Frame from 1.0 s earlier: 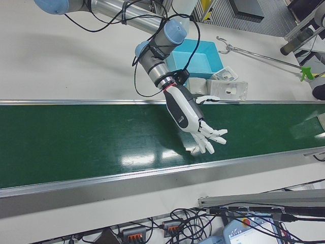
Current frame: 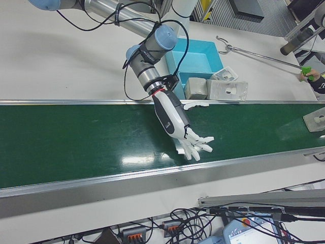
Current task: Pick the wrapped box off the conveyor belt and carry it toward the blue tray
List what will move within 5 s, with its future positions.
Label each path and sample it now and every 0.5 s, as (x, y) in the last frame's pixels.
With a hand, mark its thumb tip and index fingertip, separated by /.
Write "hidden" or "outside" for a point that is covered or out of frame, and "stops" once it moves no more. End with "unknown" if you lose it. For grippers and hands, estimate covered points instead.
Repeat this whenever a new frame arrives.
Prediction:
large wrapped box: (324, 117) (319, 117) (310, 117) (300, 118) (292, 118) (280, 118) (267, 119) (254, 119) (242, 120) (230, 120) (219, 119)
reacher tool with green handle: (265, 57) (275, 66) (300, 48) (306, 50) (283, 85) (275, 88) (270, 86) (265, 84) (306, 47) (307, 49) (288, 68)
small white box: (224, 77) (224, 77) (257, 54) (278, 47) (273, 68) (273, 71) stops
clear plastic box: (227, 90) (227, 90) (228, 93) (229, 95) (229, 95) (235, 79) (242, 60) (249, 42) stops
off-white wrapped block: (197, 89) (197, 89) (198, 90) (199, 91) (199, 91) (199, 89) (200, 86) (201, 83) (267, 52) (287, 45) (284, 50)
human hand: (306, 74)/(300, 79) (314, 74)/(307, 78) outside outside (313, 91)/(311, 96) (311, 92)/(308, 96) (308, 92)/(304, 97) (306, 93)/(301, 97) outside outside outside

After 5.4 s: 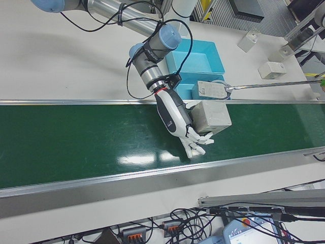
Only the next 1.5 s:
large wrapped box: (210, 118) (223, 91) (236, 64) (240, 61)
box with printed label: (210, 90) (206, 94) (202, 97) (201, 98)
white robot hand: (207, 103)/(213, 133) (217, 80)/(226, 106) (228, 56)/(238, 78) (231, 52)/(243, 75)

